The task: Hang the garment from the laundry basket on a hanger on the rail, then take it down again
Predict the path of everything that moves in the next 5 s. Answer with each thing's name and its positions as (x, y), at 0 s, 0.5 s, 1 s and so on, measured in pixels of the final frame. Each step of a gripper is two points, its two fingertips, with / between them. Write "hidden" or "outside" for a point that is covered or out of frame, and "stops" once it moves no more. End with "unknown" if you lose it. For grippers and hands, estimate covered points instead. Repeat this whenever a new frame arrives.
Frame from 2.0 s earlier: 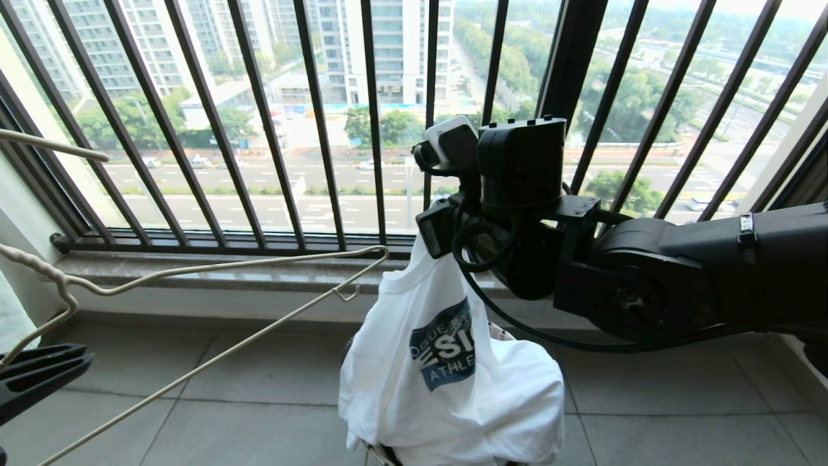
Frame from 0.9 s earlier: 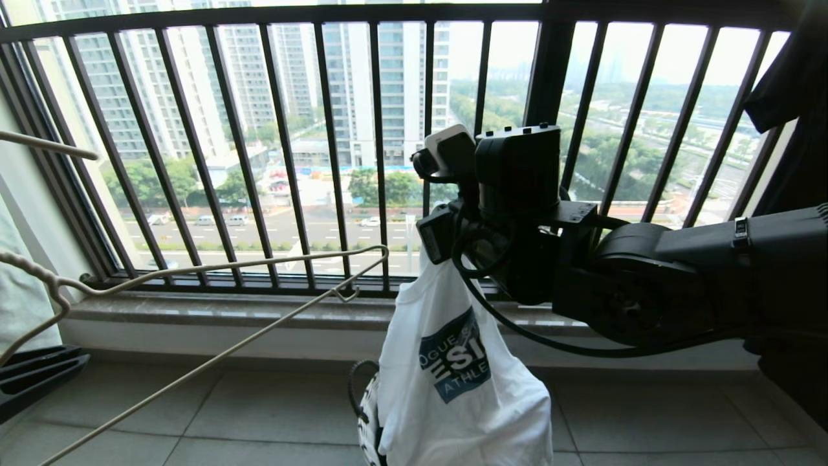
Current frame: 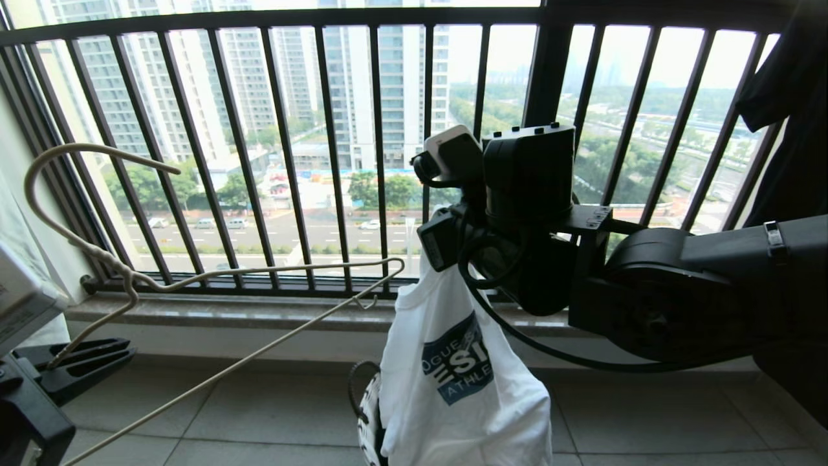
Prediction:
white T-shirt with blue print: (458, 388) (457, 391) (452, 394) (448, 396) (444, 400) (442, 411) (439, 417) (436, 413) (437, 393) (438, 380) (439, 378)
beige wire hanger: (185, 312) (213, 311) (213, 318) (212, 325) (210, 334) (207, 347) (213, 346) (222, 329) (232, 301) (213, 283) (204, 276)
robot's left gripper: (137, 340)/(142, 345) (163, 335)/(168, 340) (165, 336)/(170, 341) (165, 339)/(170, 344) (160, 351)/(165, 357) (156, 363)/(161, 370) (160, 363)/(165, 369) (171, 338)/(176, 344) (194, 312)/(199, 316) (160, 299)/(165, 303) (139, 288)/(145, 292)
robot's right gripper: (442, 213)/(443, 212) (426, 220)/(427, 219) (415, 220)/(416, 219) (402, 224)/(404, 223) (402, 230)/(403, 229) (396, 248)/(397, 247) (386, 259)/(387, 257) (378, 258)/(379, 257) (391, 226)/(392, 225) (416, 205)/(417, 204) (416, 205)/(417, 204)

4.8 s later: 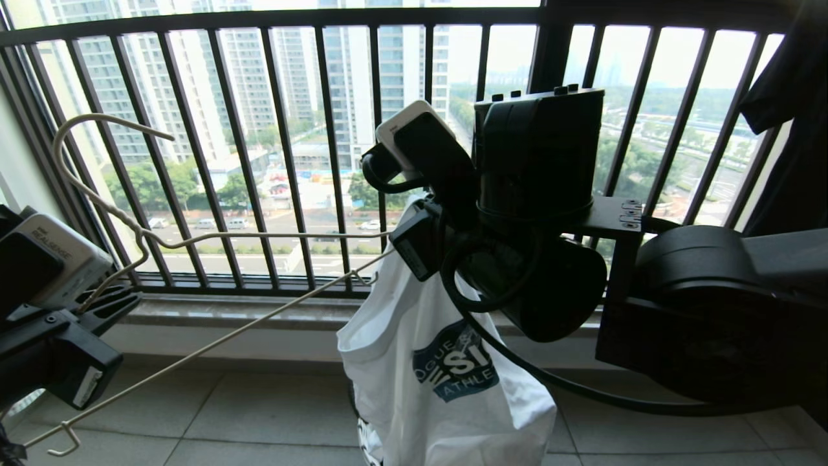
white T-shirt with blue print: (439, 377) (439, 379) (440, 382) (438, 381) (432, 381) (431, 371) (439, 362) (438, 358) (437, 355) (447, 354) (455, 352)
beige wire hanger: (195, 271) (218, 284) (241, 289) (263, 279) (276, 274) (274, 278) (267, 276) (282, 268) (296, 260) (318, 260) (322, 250)
robot's left gripper: (139, 288)/(145, 293) (162, 298)/(168, 303) (191, 302)/(196, 307) (226, 291)/(230, 294) (235, 280)/(240, 282) (227, 284)/(232, 287) (214, 279)/(219, 282) (234, 276)/(239, 279) (253, 269)/(258, 272) (273, 268)/(278, 270) (269, 260)/(274, 262)
robot's right gripper: (418, 204)/(419, 203) (415, 206)/(416, 205) (413, 207)/(415, 206) (401, 208)/(402, 208) (381, 224)/(383, 224) (391, 218)/(393, 218) (416, 197)/(417, 197) (412, 198)/(413, 197) (406, 195)/(407, 195) (430, 178)/(431, 178) (445, 175)/(446, 175)

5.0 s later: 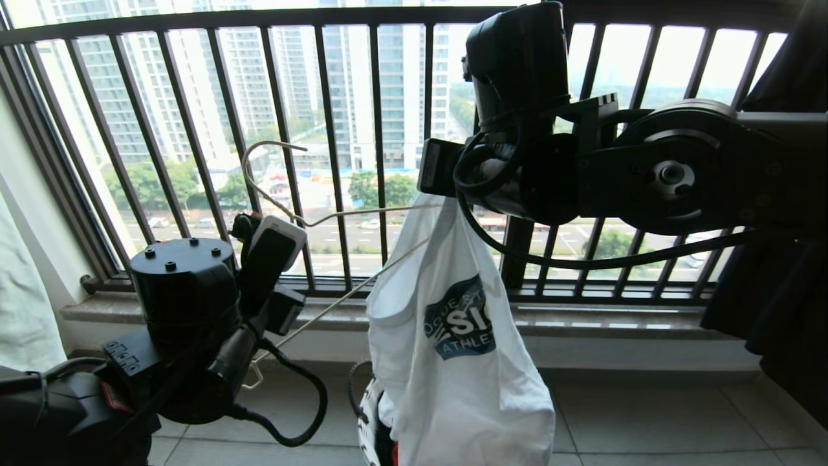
white T-shirt with blue print: (455, 352) (451, 349) (446, 355) (443, 356) (438, 356) (433, 356) stops
beige wire hanger: (322, 250) (328, 245) (331, 249) (331, 249) (336, 250) (339, 251) (342, 253) stops
robot's left gripper: (269, 260)/(274, 262) (277, 254)/(282, 256) (281, 260)/(286, 262) (280, 259)/(285, 261) (283, 260)/(288, 262) (297, 263)/(302, 265) (311, 264)/(316, 266) (327, 280)/(331, 281) (332, 281)/(337, 283) (333, 278)/(338, 281) (334, 272)/(339, 275)
robot's right gripper: (445, 175)/(446, 175) (413, 187)/(415, 187) (384, 217)/(385, 217) (358, 234)/(360, 234) (314, 240)/(316, 240) (307, 244)/(309, 244) (321, 246)/(322, 246) (330, 240)/(332, 240) (330, 240)/(332, 240) (327, 245)/(329, 245) (312, 269)/(314, 269)

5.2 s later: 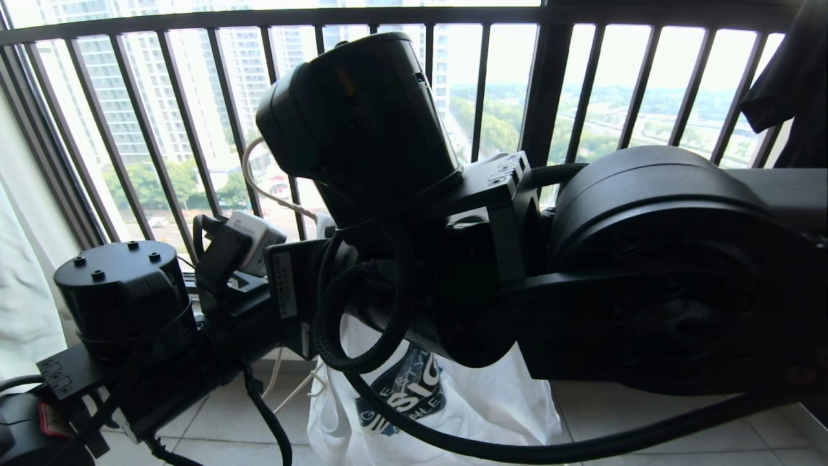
white T-shirt with blue print: (427, 359) (424, 347) (419, 340) (417, 342) (415, 367) (416, 384) (419, 390) (422, 396) (429, 406) (437, 416) (446, 419)
beige wire hanger: (347, 255) (336, 243) (331, 236) (334, 250) (345, 289) (350, 311) (352, 318) (352, 328) (351, 337) stops
robot's left gripper: (334, 272)/(338, 275) (324, 258)/(328, 260) (312, 251)/(317, 253) (315, 263)/(320, 265) (324, 300)/(328, 303) (327, 319)/(331, 323) (327, 326)/(330, 331) (327, 334)/(331, 339) (317, 344)/(320, 350) (308, 328)/(312, 334) (303, 314)/(308, 320)
robot's right gripper: (308, 272)/(310, 272) (283, 276)/(339, 264) (307, 272)/(379, 257) (421, 237)/(423, 236) (446, 224)/(448, 222) (423, 246)/(459, 204) (430, 300)/(460, 216) (413, 315)/(442, 222) (412, 339)/(438, 244) (419, 337)/(427, 301) (420, 324)/(425, 303)

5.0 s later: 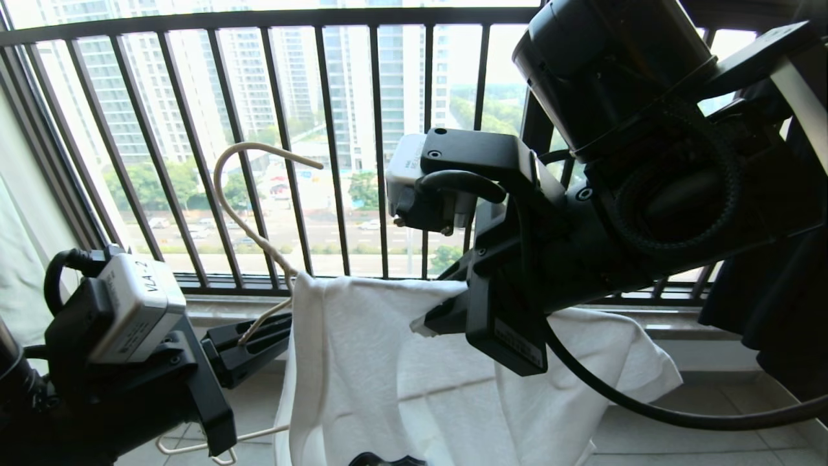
white T-shirt with blue print: (446, 419) (477, 417) (495, 404) (507, 381) (515, 351) (514, 339) (515, 337) (522, 335) (530, 333) (537, 331) (530, 334)
beige wire hanger: (348, 339) (390, 327) (415, 318) (432, 293) (445, 256) (441, 242) (441, 238) (449, 239) (457, 240) (465, 241) (470, 249)
robot's left gripper: (303, 314)/(308, 320) (290, 295)/(320, 336) (236, 236)/(292, 288) (229, 240)/(275, 282) (277, 286)/(280, 287) (308, 324)/(322, 327) (319, 335)/(359, 341) (325, 329)/(369, 333) (345, 333)/(347, 333) (337, 329)/(339, 329) (314, 309)/(317, 309)
robot's right gripper: (420, 324)/(425, 303) (423, 321)/(427, 306) (444, 306)/(445, 301) (463, 259)/(465, 254) (467, 233)/(469, 228) (466, 218)/(468, 214) (467, 215)/(469, 211) (468, 211)/(470, 207) (478, 217)/(480, 212) (500, 212)/(501, 207) (515, 221)/(517, 217)

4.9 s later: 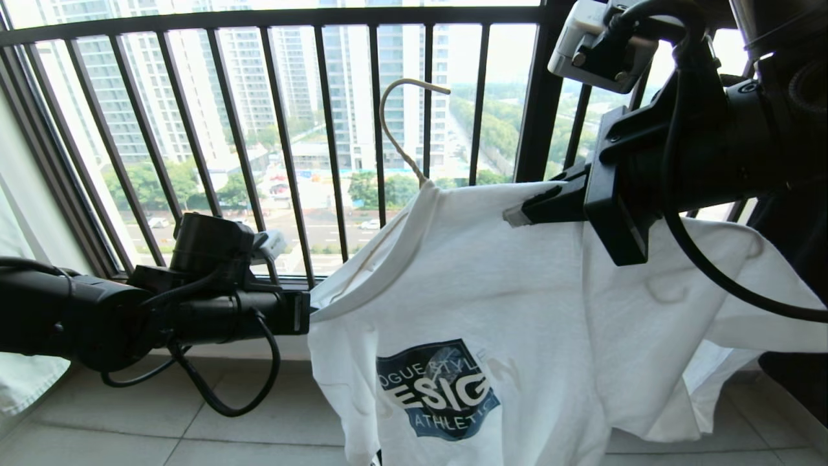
white T-shirt with blue print: (533, 330) (506, 355) (461, 336) (442, 316) (426, 294) (426, 286) (430, 275) (440, 274) (446, 272) (443, 270) (430, 278)
beige wire hanger: (472, 245) (451, 273) (409, 257) (410, 237) (417, 215) (430, 208) (446, 191) (450, 184) (445, 175) (443, 173) (431, 186)
robot's left gripper: (317, 311)/(319, 311) (305, 282)/(307, 282) (300, 217)/(303, 217) (305, 166)/(308, 165) (305, 120)/(308, 120) (265, 87)/(269, 87) (256, 97)/(260, 97) (298, 98)/(301, 98) (315, 102)/(319, 102) (327, 78)/(330, 77) (357, 78)/(360, 78)
robot's right gripper: (514, 215)/(516, 211) (493, 248)/(494, 244) (445, 242)/(447, 239) (437, 206)/(439, 205) (449, 191)/(451, 190) (475, 202)/(478, 200) (488, 185)/(490, 184) (487, 177)/(490, 177) (480, 161)/(482, 162) (478, 158)/(480, 158) (459, 170)/(461, 171)

